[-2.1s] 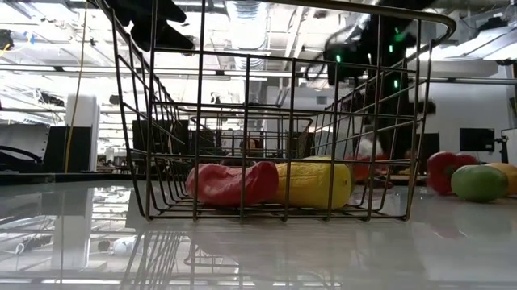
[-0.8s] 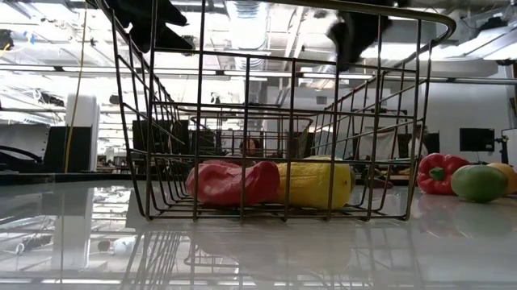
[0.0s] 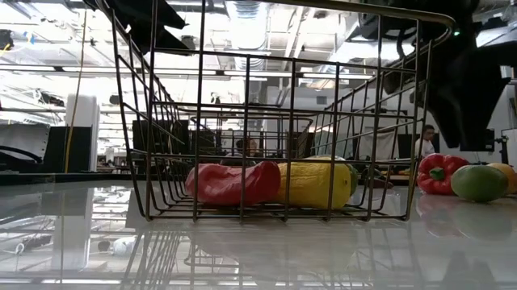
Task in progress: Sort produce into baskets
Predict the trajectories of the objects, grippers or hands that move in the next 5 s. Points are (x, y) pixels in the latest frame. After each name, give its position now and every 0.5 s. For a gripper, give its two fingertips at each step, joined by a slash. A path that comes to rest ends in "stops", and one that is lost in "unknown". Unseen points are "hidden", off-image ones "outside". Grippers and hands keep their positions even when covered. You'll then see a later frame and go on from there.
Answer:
red bell pepper: (443, 174) (443, 174) (443, 174) (443, 174) (443, 174) (444, 174) (446, 174) (448, 174) (448, 174) (449, 175) (458, 175)
robot's right gripper: (470, 146)/(453, 146) (505, 138)/(481, 144) (475, 142)/(459, 147) (461, 148)/(426, 145) (454, 177)/(425, 169) (440, 175)/(428, 171) (445, 184)/(439, 182) (422, 164)/(422, 164) (435, 161)/(425, 159) (466, 180)/(443, 174) (460, 177)/(453, 175)

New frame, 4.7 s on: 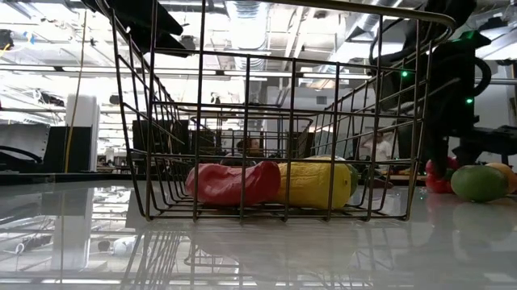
wire basket: (269, 114) (269, 114) (269, 114) (269, 114) (269, 114) (269, 114) (269, 114) (259, 116) (221, 121) stops
red bell pepper: (449, 175) (464, 175) (425, 145) (346, 71) (309, 31) (233, 158) (250, 160) (247, 160) (235, 160) stops
yellow-orange mango: (494, 179) (504, 179) (500, 179) (482, 179) (487, 179) (482, 179) stops
wrinkled red pepper: (233, 184) (233, 184) (233, 184) (233, 184) (233, 184) (235, 184) (234, 184) (227, 184) (200, 181) stops
yellow lemon: (312, 184) (312, 184) (312, 184) (312, 184) (312, 184) (317, 180) (314, 183) (304, 182) (263, 180) stops
green lime: (331, 177) (331, 177) (331, 177) (331, 177) (331, 177) (339, 182) hidden hidden (288, 178) stops
dark avocado: (238, 170) (238, 170) (238, 170) (238, 170) (238, 170) hidden hidden hidden (179, 175) stops
robot's left gripper: (187, 54)/(181, 34) (187, 54)/(181, 35) (187, 54)/(181, 35) (187, 54)/(181, 35) (187, 54)/(181, 35) (191, 50)/(187, 29) (211, 72)/(215, 71) (215, 112)/(221, 121) (214, 109)/(220, 118) (202, 75)/(206, 74) (187, 54)/(189, 48)
robot's right gripper: (462, 178)/(443, 173) (459, 177)/(458, 176) (422, 146)/(421, 145) (321, 30)/(319, 30) outside (328, 51)/(320, 55) (356, 80)/(352, 79) (364, 107)/(362, 104) (362, 141)/(364, 138) (377, 183)/(380, 180) (377, 184)/(379, 181)

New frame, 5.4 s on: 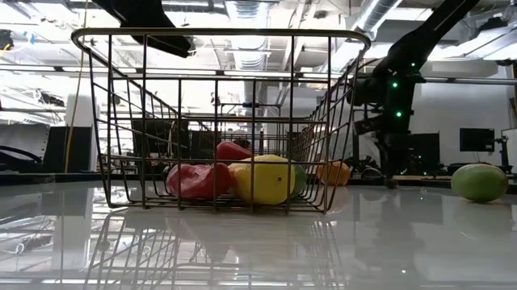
orange bell pepper: (333, 173) (333, 173) (333, 173) (333, 173) (333, 173) (333, 173) (333, 173) (333, 173) (333, 173) (333, 173) (347, 173)
small dark purple vegetable: (390, 183) (390, 183) (391, 183) (377, 165) (363, 147) (349, 129) (301, 54) (252, 125) (242, 147) (244, 147) (248, 146)
robot's left gripper: (187, 55)/(189, 49) (187, 55)/(189, 49) (187, 55)/(188, 50) (187, 55)/(188, 50) (186, 56)/(188, 51) (187, 53)/(190, 50) (186, 54)/(190, 51) (186, 54)/(190, 51) (184, 57)/(188, 53) (181, 61)/(186, 56) (179, 64)/(183, 58)
robot's right gripper: (387, 177)/(383, 173) (398, 177)/(387, 170) (409, 187)/(392, 181) (402, 189)/(388, 184) (391, 187)/(387, 185) (351, 132)/(349, 130) (294, 46)/(293, 49) (300, 62)/(289, 71) (316, 128)/(319, 126) (327, 141)/(329, 140) (340, 179)/(339, 173)

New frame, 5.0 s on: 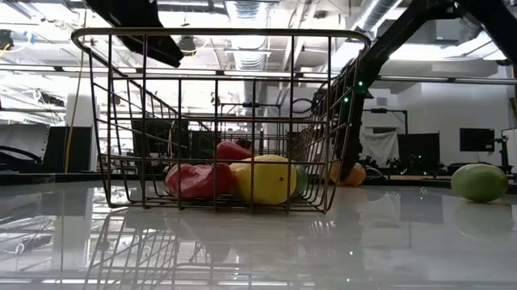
orange bell pepper: (347, 173) (358, 170) (319, 104) (272, 102) hidden hidden hidden hidden (268, 161) (265, 110) (268, 53)
robot's left gripper: (179, 64)/(183, 58) (176, 68)/(179, 62) (176, 69)/(178, 62) (176, 68)/(177, 62) (178, 67)/(180, 61) (184, 59)/(186, 53) (180, 64)/(181, 58) (178, 66)/(178, 62) (180, 55)/(184, 51) (185, 57)/(187, 57) (175, 36)/(175, 24)
robot's right gripper: (340, 179)/(339, 173) (352, 177)/(349, 172) (304, 101)/(304, 94) (262, 79)/(264, 75) (285, 77)/(287, 75) (268, 123)/(271, 123) (260, 149)/(263, 148) (270, 176)/(271, 173) (268, 170)/(268, 168) (265, 117)/(265, 121) (271, 36)/(261, 58)

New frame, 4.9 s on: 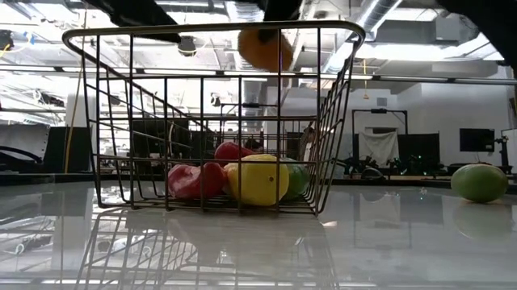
orange bell pepper: (265, 49) (279, 71) (262, 117) (252, 141) stops
green mango: (479, 183) (479, 183) (479, 183) (479, 183) (479, 183) (416, 141) (338, 97) hidden hidden hidden hidden
robot's left gripper: (182, 42)/(182, 35) (167, 29)/(164, 11) (170, 36)/(170, 22) (170, 37)/(172, 24) stops
robot's right gripper: (269, 47)/(262, 66) (286, 61)/(273, 88) (341, 53)/(329, 70) (434, 135)/(430, 139) (486, 174)/(482, 174) (474, 188)/(465, 183) (335, 104)/(341, 102) (292, 97)/(298, 101) (386, 134)/(384, 131) (471, 157)/(458, 152) (492, 165)/(469, 158)

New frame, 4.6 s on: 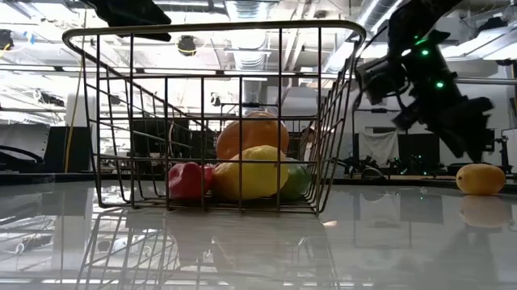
yellow-orange mango: (481, 179) (479, 179) (478, 180) (476, 180) (404, 129) (319, 85) hidden hidden hidden hidden hidden
robot's left gripper: (170, 38)/(170, 25) (169, 40)/(169, 26) (169, 40)/(168, 27) (168, 41)/(168, 28) (169, 41)/(168, 28) (169, 41)/(168, 28) (169, 41)/(168, 28) (168, 42)/(166, 31) (167, 44)/(167, 30) (164, 49)/(164, 35) (164, 49)/(164, 35)
robot's right gripper: (482, 159)/(464, 154) (491, 166)/(469, 159) (482, 169)/(460, 163) (506, 184)/(478, 178) (438, 148)/(426, 141) (297, 73)/(305, 76) (268, 93)/(274, 97) (398, 89)/(383, 99) outside/(488, 137) outside outside

